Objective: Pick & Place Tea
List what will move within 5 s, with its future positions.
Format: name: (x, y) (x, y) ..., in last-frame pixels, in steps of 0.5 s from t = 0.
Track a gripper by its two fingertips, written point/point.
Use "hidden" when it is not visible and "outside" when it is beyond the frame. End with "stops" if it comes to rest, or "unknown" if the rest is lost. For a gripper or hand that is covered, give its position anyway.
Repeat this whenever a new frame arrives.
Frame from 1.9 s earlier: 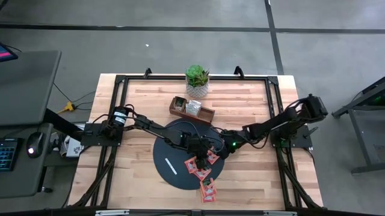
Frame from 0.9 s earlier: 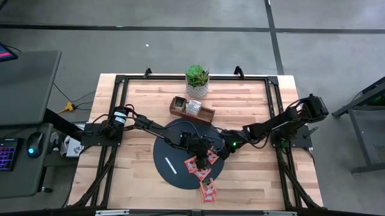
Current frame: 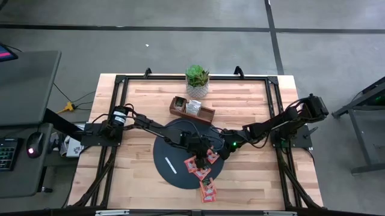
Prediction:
red tea packet: (211, 157) (211, 157) (215, 144) (212, 115) (206, 110) stops
robot's left gripper: (207, 152)/(208, 156) (207, 146)/(208, 150) (199, 135)/(201, 139) (195, 138)/(195, 141) (191, 139)/(192, 142) (191, 139)/(192, 142) (192, 138)/(193, 141) (192, 139)/(193, 141) (188, 151)/(189, 154) (186, 167)/(188, 170) (184, 164)/(186, 167)
robot's right gripper: (218, 153)/(218, 153) (217, 153)/(217, 153) (219, 142)/(219, 142) (218, 114)/(218, 114) (210, 105)/(210, 105) (211, 104)/(211, 104) (210, 106)/(210, 106) (210, 107)/(211, 105) (210, 115)/(211, 111) (200, 135)/(201, 131) (201, 143)/(203, 139)

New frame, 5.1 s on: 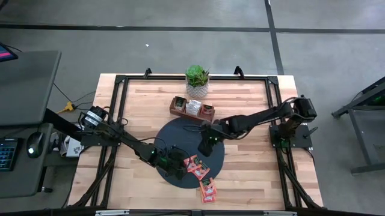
red tea packet: (192, 163) (192, 164) (193, 164) (193, 164) (193, 164) (192, 164) (192, 164) (192, 164) (196, 158) (204, 140) (209, 117)
robot's left gripper: (184, 163)/(187, 166) (187, 163)/(189, 166) (187, 163)/(189, 166) (187, 162)/(189, 166) (187, 162)/(189, 166) (187, 162)/(189, 166) (187, 162)/(189, 166) (187, 163)/(188, 166) (186, 163)/(187, 167) (187, 159)/(188, 163) (193, 157)/(195, 161)
robot's right gripper: (201, 143)/(203, 140) (204, 147)/(207, 143) (202, 156)/(205, 154) (200, 159)/(203, 156) (198, 160)/(203, 157) (196, 164)/(200, 161) (196, 164)/(199, 162) (197, 161)/(198, 161) (198, 155)/(198, 154) (205, 141)/(205, 141) (211, 113)/(211, 113)

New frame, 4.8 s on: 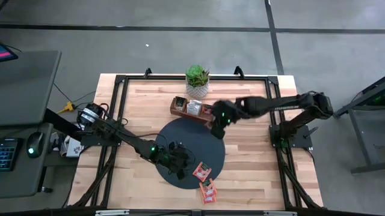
red tea packet: (211, 122) (208, 111) stops
robot's left gripper: (190, 159)/(192, 163) (195, 156)/(196, 160) (195, 156)/(197, 159) (195, 156)/(197, 159) (194, 156)/(197, 159) (194, 156)/(196, 159) (194, 162)/(196, 165) (195, 174)/(197, 178) (195, 174)/(197, 178) (201, 172)/(203, 176) (200, 170)/(201, 174)
robot's right gripper: (212, 124)/(212, 124) (212, 106)/(212, 106) (209, 106)/(209, 106) (209, 107)/(209, 107) (209, 106)/(209, 106) (209, 107)/(209, 104) (216, 111)/(217, 108) (214, 136)/(215, 133) (212, 149)/(213, 146) (213, 155)/(214, 152) (214, 157)/(215, 154)

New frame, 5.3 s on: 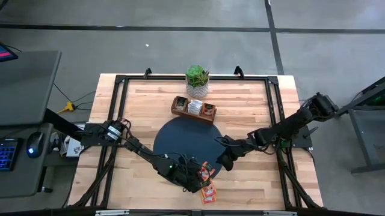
red tea packet: (206, 171) (205, 170) (205, 170) (205, 170) (205, 171) (205, 171) (205, 170) (211, 155) (215, 131) (209, 109) (208, 109)
robot's left gripper: (199, 170)/(201, 174) (199, 169)/(201, 173) (199, 169)/(201, 173) (199, 169)/(201, 173) (199, 170)/(201, 174) (200, 171)/(202, 175) (194, 157)/(196, 161) (181, 149)/(184, 153) (181, 152)/(183, 155) (179, 145)/(179, 148) (179, 142)/(180, 146)
robot's right gripper: (216, 162)/(217, 160) (213, 169)/(215, 167) (209, 172)/(212, 170) (209, 171)/(210, 169) (209, 169)/(209, 169) (210, 168)/(210, 168) (210, 168)/(210, 168) (215, 157)/(215, 157) (222, 130)/(222, 130) (216, 106)/(216, 106) (211, 104)/(211, 104)

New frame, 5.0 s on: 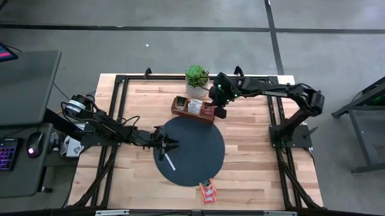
robot's left gripper: (179, 142)/(180, 146) (179, 144)/(179, 147) (179, 144)/(179, 148) (184, 150)/(184, 154) (187, 160)/(186, 164) (194, 184)/(193, 189) (212, 195)/(212, 201) (211, 193)/(212, 198) (208, 192)/(209, 197) (206, 189)/(206, 194) (205, 187)/(206, 192)
robot's right gripper: (211, 104)/(211, 104) (211, 104)/(211, 104) (211, 106)/(211, 104) (214, 107)/(215, 104) (218, 133)/(218, 130) (221, 156)/(222, 153) (224, 163)/(224, 159) (224, 169)/(224, 165) (224, 169)/(224, 165) (223, 174)/(224, 171) (217, 180)/(218, 177)

